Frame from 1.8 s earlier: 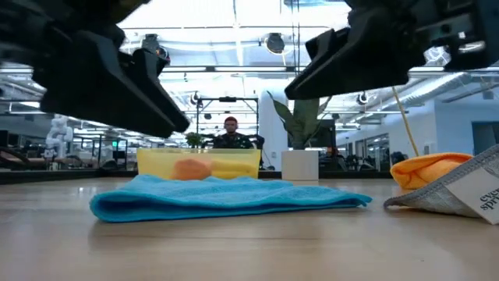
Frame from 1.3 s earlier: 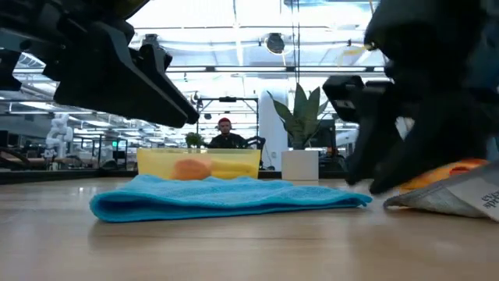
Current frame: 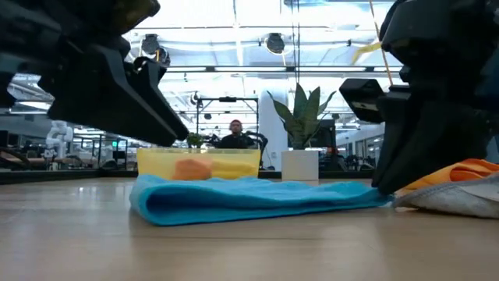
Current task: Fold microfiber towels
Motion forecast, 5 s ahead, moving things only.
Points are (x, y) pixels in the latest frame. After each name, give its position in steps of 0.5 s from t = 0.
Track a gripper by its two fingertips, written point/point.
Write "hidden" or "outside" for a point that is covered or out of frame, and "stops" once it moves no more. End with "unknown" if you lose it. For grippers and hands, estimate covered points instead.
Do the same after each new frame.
blue microfiber towel: (251, 200) (254, 198) (256, 200) (258, 200) (254, 200) (226, 202) (207, 203) (207, 203) (208, 203) (211, 202) (214, 202)
robot's left gripper: (186, 137)/(174, 143) (164, 169)/(157, 178) (163, 170)/(156, 179) (158, 166)/(152, 177) (173, 172)/(168, 181) (174, 133)/(170, 139) (141, 130)/(96, 140) (105, 149)/(20, 173) (110, 191)/(40, 233) (114, 190)/(64, 222) (113, 182)/(58, 212)
robot's right gripper: (385, 186)/(384, 186) (375, 174)/(375, 174) (393, 191)/(392, 190) (394, 164)/(370, 158) (359, 200)/(356, 198) (319, 151)/(317, 151) (343, 145)/(326, 146) (335, 145)/(316, 144) (323, 140)/(307, 140) (329, 150)/(312, 148) (352, 175)/(329, 166)

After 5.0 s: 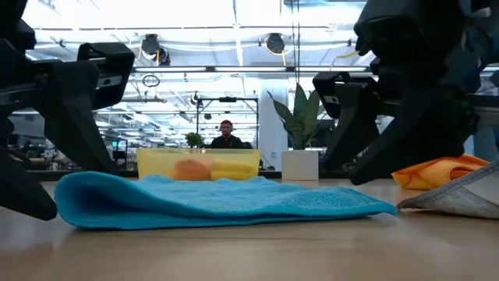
blue microfiber towel: (214, 202) (212, 202) (211, 202) (212, 202) (211, 201) (211, 200) (215, 196) (220, 181) (226, 158) (234, 143) (256, 157)
robot's left gripper: (114, 182)/(59, 212) (77, 192)/(74, 193) (99, 184)/(97, 185) (127, 178)/(80, 202) (99, 193)/outside (110, 207)/(16, 269) (113, 225)/(52, 272) (110, 230)/(108, 232) (19, 61)/(17, 61) (122, 102)/(120, 103) (142, 133)/(109, 144)
robot's right gripper: (354, 175)/(330, 166) (372, 176)/(345, 161) (419, 213)/(364, 178) (376, 217)/(345, 192) (343, 195)/(340, 193) (348, 179)/(347, 178) (338, 160)/(337, 160) (341, 148)/(340, 148) (388, 85)/(387, 85) (336, 102)/(336, 102) (346, 116)/(346, 116)

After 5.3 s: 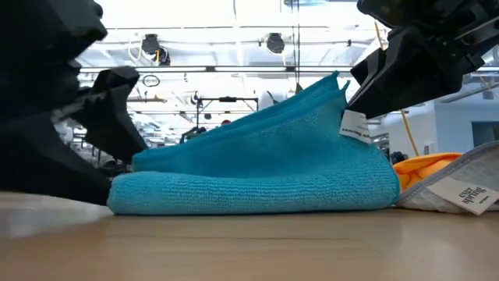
blue microfiber towel: (269, 165) (271, 166) (273, 167) (277, 169) (276, 169) (272, 167) (252, 160) (237, 164) (232, 175) (228, 173) (222, 170)
robot's left gripper: (157, 169)/(126, 200) (141, 139)/(118, 159) (168, 151)/(157, 165) (156, 170)/(154, 177) (167, 176)/(170, 177) (182, 172)/(184, 169) (166, 105)/(165, 104) (168, 140)/(168, 140) (169, 146)/(169, 146) (167, 132)/(167, 132) (161, 124)/(160, 125)
robot's right gripper: (346, 116)/(346, 116) (347, 118)/(347, 118) (347, 119)/(347, 119) (354, 131)/(353, 132) (348, 122)/(348, 122) (349, 122)/(349, 122) (342, 106)/(342, 106) (333, 142)/(333, 142) (333, 156)/(330, 161) (301, 167)/(298, 172) (302, 169)/(299, 176)

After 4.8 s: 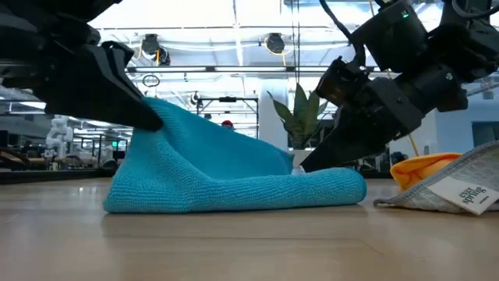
blue microfiber towel: (222, 170) (222, 170) (222, 171) (223, 173) (238, 176) (257, 183) (262, 186) (262, 187) (260, 182) (252, 167) (249, 165)
robot's left gripper: (161, 124)/(160, 125) (161, 124)/(160, 125) (162, 122)/(162, 122) (165, 125)/(160, 128) (179, 140)/(174, 146) (174, 153)/(174, 159) (171, 169)/(173, 172) (184, 175)/(185, 175) (212, 152)/(212, 153) (222, 115)/(222, 115) (213, 113)/(211, 113)
robot's right gripper: (302, 169)/(298, 174) (301, 161)/(297, 170) (281, 161)/(276, 164) (280, 167)/(280, 167) (298, 125)/(298, 125) (298, 171)/(298, 171) (303, 173)/(303, 173) (311, 154)/(310, 154) (303, 148)/(301, 148) (332, 163)/(326, 166) (296, 176)/(292, 180)

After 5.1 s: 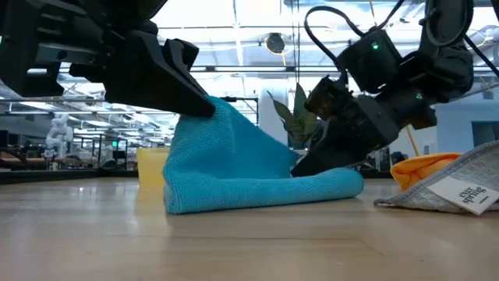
blue microfiber towel: (248, 165) (246, 167) (251, 164) (256, 162) (257, 163) (252, 170) (250, 174) (253, 181) (252, 183) (241, 184) (240, 185)
robot's left gripper: (213, 113)/(211, 113) (212, 114)/(209, 115) (208, 97)/(206, 98) (213, 88)/(214, 89) (198, 124)/(198, 124) (186, 147)/(186, 147) (185, 150)/(186, 151) (178, 159)/(183, 170) (190, 158)/(197, 162) (167, 178)/(169, 181) (180, 169)/(180, 170)
robot's right gripper: (293, 176)/(287, 182) (282, 171)/(281, 172) (292, 124)/(291, 124) (301, 106)/(301, 106) (289, 146)/(289, 146) (278, 147)/(279, 147) (280, 165)/(280, 165) (277, 153)/(280, 153) (276, 147)/(279, 149) (288, 171)/(288, 171) (300, 184)/(300, 184)

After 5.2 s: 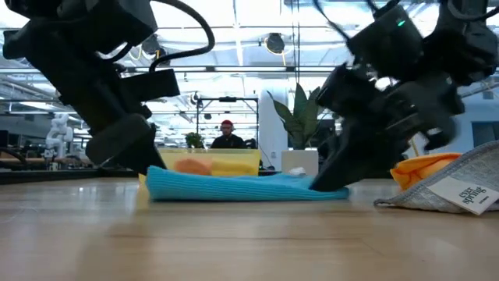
blue microfiber towel: (243, 186) (242, 187) (242, 186) (239, 187) (249, 187) (259, 187) (261, 187) (258, 187) (255, 186) (251, 186) (246, 185)
robot's left gripper: (169, 181)/(170, 183) (181, 165)/(181, 166) (182, 148)/(182, 148) (186, 191)/(186, 192) (208, 159)/(208, 159) (172, 183)/(172, 183) (187, 170)/(188, 171) (189, 174)/(190, 174) (200, 175)/(200, 175) (223, 164)/(223, 164) (201, 181)/(202, 182)
robot's right gripper: (316, 194)/(316, 194) (296, 160)/(296, 160) (311, 147)/(311, 147) (318, 195)/(318, 195) (293, 146)/(293, 146) (299, 172)/(299, 172) (299, 174)/(299, 174) (307, 172)/(307, 172) (326, 183)/(326, 183) (321, 168)/(321, 168) (290, 173)/(290, 173)

